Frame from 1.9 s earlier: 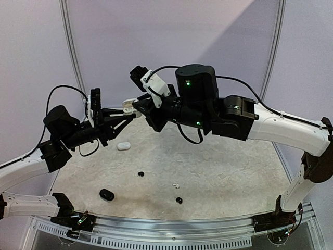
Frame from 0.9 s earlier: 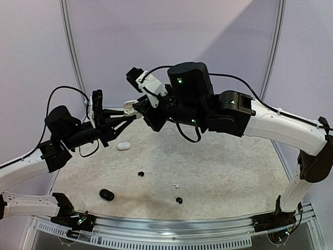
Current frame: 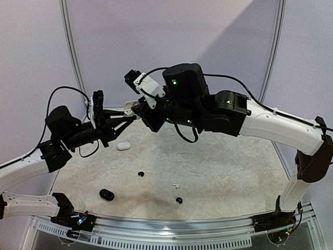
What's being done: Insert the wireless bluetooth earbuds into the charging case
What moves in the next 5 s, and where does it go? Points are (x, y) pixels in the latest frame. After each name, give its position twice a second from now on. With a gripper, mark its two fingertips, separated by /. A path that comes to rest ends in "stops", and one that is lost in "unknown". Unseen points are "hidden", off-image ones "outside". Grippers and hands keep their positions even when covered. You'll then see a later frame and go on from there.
cream charging case: (133, 110) (132, 108) (126, 104) stops
white earbud: (130, 111) (127, 110) (122, 106) (120, 105) (120, 105) stops
robot's left gripper: (130, 115)/(132, 118) (130, 113)/(131, 117) (124, 109)/(126, 112) stops
robot's right gripper: (133, 109)/(140, 102) (130, 109)/(141, 97) (174, 80)/(189, 79) (174, 165)/(186, 162) (174, 187)/(186, 183) (176, 189)/(186, 185) (185, 184)/(195, 180) (184, 180)/(194, 175) (175, 177)/(184, 175) (177, 181)/(184, 180) (178, 183)/(183, 182)

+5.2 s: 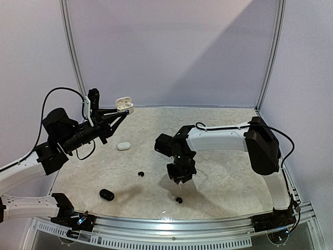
cream charging case: (125, 106) (125, 106) (126, 104) (125, 98) (124, 96) (124, 95) (124, 96) (125, 97) (126, 99) (125, 97) (121, 94)
white earbud: (121, 107) (121, 107) (123, 105) (121, 100) (120, 98) (119, 98) (120, 98) (120, 99) (121, 101) (120, 100) (118, 97)
white earbud: (180, 184) (181, 184) hidden (121, 90) (121, 91) (123, 93) (124, 95) (125, 97) (127, 99) (128, 97) (126, 93)
robot's left gripper: (122, 111)/(125, 114) (122, 111)/(125, 114) (124, 109)/(126, 112) (124, 103)/(127, 106) (123, 101)/(126, 104) (123, 101)/(126, 104) (123, 101)/(126, 104) (123, 102)/(126, 105) (124, 103)/(127, 106) (123, 102)/(126, 105) (122, 100)/(125, 104)
robot's right gripper: (178, 183)/(183, 182) (179, 183)/(183, 183) (169, 144)/(172, 143) (130, 72)/(134, 71) (114, 86)/(118, 84) (117, 88)/(121, 87) (119, 92)/(123, 90) (119, 94)/(123, 92) (121, 96)/(125, 95) (123, 94)/(127, 93) (119, 84)/(123, 82)

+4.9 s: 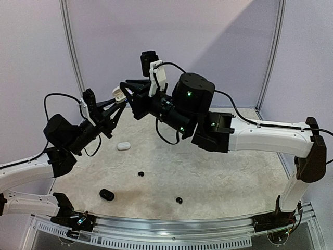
cream charging case: (121, 94) (121, 97) (120, 96) (121, 97) (123, 99) (123, 100) (124, 101) (135, 118) (140, 135) (152, 140) (163, 139)
white earbud: (118, 96) (118, 99) hidden hidden hidden hidden hidden (132, 121) hidden hidden hidden
white earbud: (127, 92) (123, 97) hidden hidden hidden hidden hidden (139, 119) hidden hidden hidden
robot's left gripper: (121, 99)/(124, 103) (121, 102)/(124, 105) (120, 101)/(123, 105) (121, 102)/(124, 105) (122, 104)/(125, 107) (123, 105)/(126, 108) (123, 106)/(125, 109) (130, 120)/(133, 125) (135, 130)/(137, 135) (145, 138)/(147, 142) (160, 139)/(162, 139)
robot's right gripper: (121, 86)/(125, 84) (112, 92)/(116, 89) (114, 94)/(118, 92) (114, 97)/(118, 95) (116, 101)/(122, 97) (114, 104)/(125, 97) (114, 101)/(129, 91) (136, 76)/(153, 72) (142, 136)/(157, 133) (201, 170)/(217, 171) (208, 167)/(226, 167)

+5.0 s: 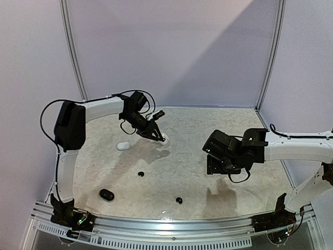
black charging case: (107, 195) (107, 195) (107, 195) (107, 195) (107, 195) (107, 194) (109, 187) (121, 136) (126, 132) (130, 134) (151, 106)
robot's left gripper: (159, 139)/(161, 139) (150, 144)/(161, 137) (133, 123)/(140, 130) (100, 180)/(87, 196) (106, 190)/(97, 202) (107, 191)/(102, 199) (109, 181)/(105, 188) (121, 129)/(120, 139) (125, 127)/(124, 137) (124, 118)/(124, 144) (132, 113)/(133, 133)
robot's right gripper: (209, 166)/(226, 167) (200, 161)/(217, 159) (193, 142)/(211, 140) (177, 134)/(200, 129) (176, 135)/(198, 131) (176, 137)/(198, 134) (173, 137)/(195, 134) (132, 124)/(146, 121) (125, 136)/(132, 135) (127, 137)/(131, 136) (156, 111)/(158, 107)

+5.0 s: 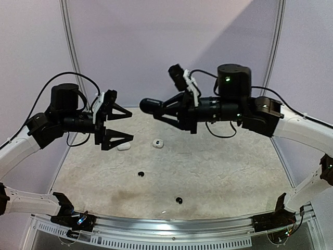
black charging case: (151, 106) (148, 102) (146, 102) (145, 104) (148, 108) (149, 114) (150, 118) (150, 122) (140, 118) (132, 118) (129, 121)
robot's left gripper: (131, 115)/(132, 137) (141, 101)/(137, 112) (142, 103)/(139, 112) (144, 106)/(142, 111) (145, 109)/(144, 114) (146, 115)/(145, 122) (145, 121)/(145, 127) (146, 125)/(145, 130) (140, 121)/(141, 125) (128, 122)/(130, 126) (126, 126)/(128, 129)
robot's right gripper: (154, 116)/(156, 111) (151, 111)/(152, 105) (149, 111)/(150, 105) (148, 112)/(149, 106) (148, 112)/(155, 97) (146, 116)/(153, 103) (148, 112)/(156, 101) (147, 117)/(156, 106) (149, 98)/(159, 91) (176, 162)/(186, 159) (178, 195)/(184, 192)

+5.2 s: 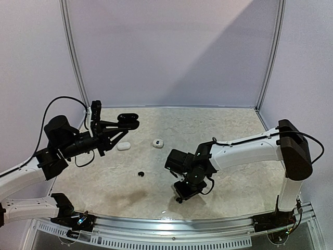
black charging case: (129, 121) (129, 122) (129, 123) (129, 123) (133, 125) (143, 131) (145, 135) (145, 134) (145, 133) (145, 133) (144, 130)
black earbud: (179, 200) (179, 200) (177, 200) (177, 197) (176, 176) (164, 121) (149, 129) hidden hidden hidden hidden
robot's left gripper: (125, 126)/(127, 129) (125, 126)/(127, 130) (126, 127)/(128, 130) (126, 127)/(128, 131) (128, 130)/(130, 134) (141, 135)/(140, 142) (143, 136)/(141, 143) (143, 136)/(141, 142) (143, 135)/(141, 141) (142, 134)/(141, 140) (140, 131)/(140, 137)
robot's right gripper: (182, 198)/(187, 195) (179, 199)/(184, 196) (176, 199)/(178, 198) (175, 199)/(176, 199) (174, 173)/(174, 173) (161, 113)/(162, 113) (151, 127)/(151, 127) (148, 134)/(148, 133) (149, 133)/(150, 133) (150, 136)/(151, 133) (150, 139)/(153, 127)

